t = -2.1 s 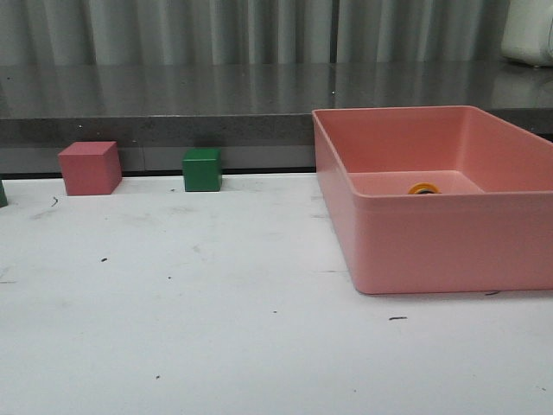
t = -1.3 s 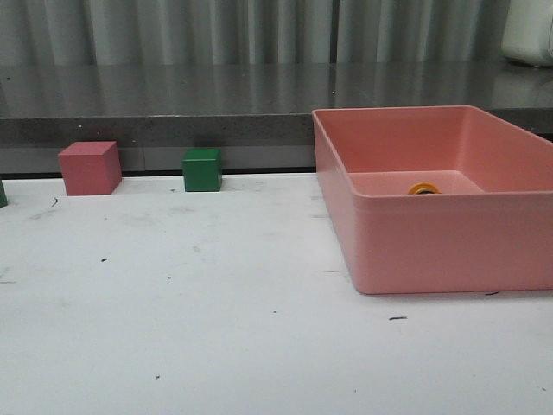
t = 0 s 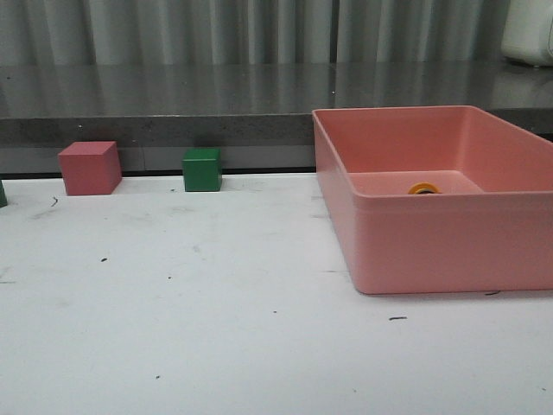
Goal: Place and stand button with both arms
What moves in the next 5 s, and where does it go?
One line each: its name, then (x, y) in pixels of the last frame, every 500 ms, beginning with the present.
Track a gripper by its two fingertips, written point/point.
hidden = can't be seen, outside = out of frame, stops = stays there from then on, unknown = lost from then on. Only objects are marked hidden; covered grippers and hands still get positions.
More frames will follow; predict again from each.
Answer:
yellow-capped push button: (431, 213) (431, 213) (431, 213) (431, 213) (431, 213) (430, 214) (342, 207) (250, 200) (170, 198) (165, 229) (160, 255)
robot's right gripper: outside outside outside (471, 124)/(531, 125) (410, 196)/(462, 200) (416, 214)/(442, 216) (399, 122)/(427, 125) (212, 101)/(248, 107) (151, 214)/(187, 215) (144, 254)/(177, 256) (126, 251)/(174, 257)

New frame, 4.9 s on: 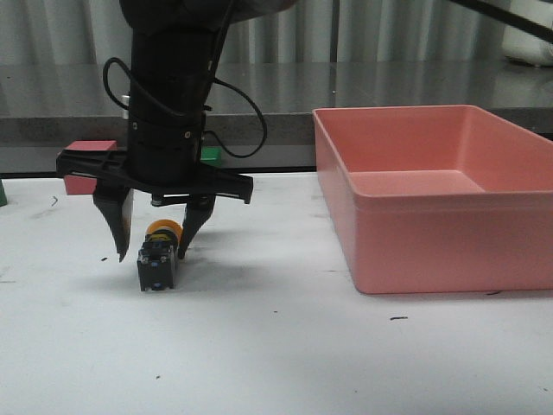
robot's left gripper: outside outside outside outside outside outside outside (3, 107)/(75, 107) (104, 191)/(174, 194) (126, 240)/(187, 241) (132, 258)/(186, 257)
robot's right gripper: (127, 252)/(175, 257) (137, 147)/(189, 148) outside outside outside stops

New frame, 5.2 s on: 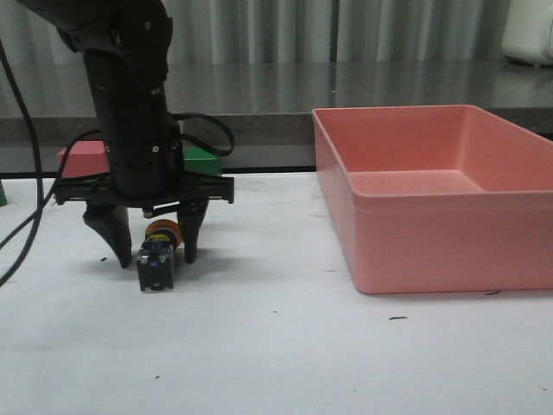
yellow-capped push button: (160, 255) (144, 226) (100, 178) (37, 116) (4, 153) (42, 179) (65, 215) (66, 234) stops
robot's left gripper: (135, 266)/(184, 264) (145, 262)/(173, 262) (99, 158)/(127, 159) (49, 113)/(76, 115) (4, 149)/(33, 152) (53, 175)/(78, 176) (72, 218)/(96, 219) (79, 225)/(106, 226) (48, 207)/(89, 209) outside outside

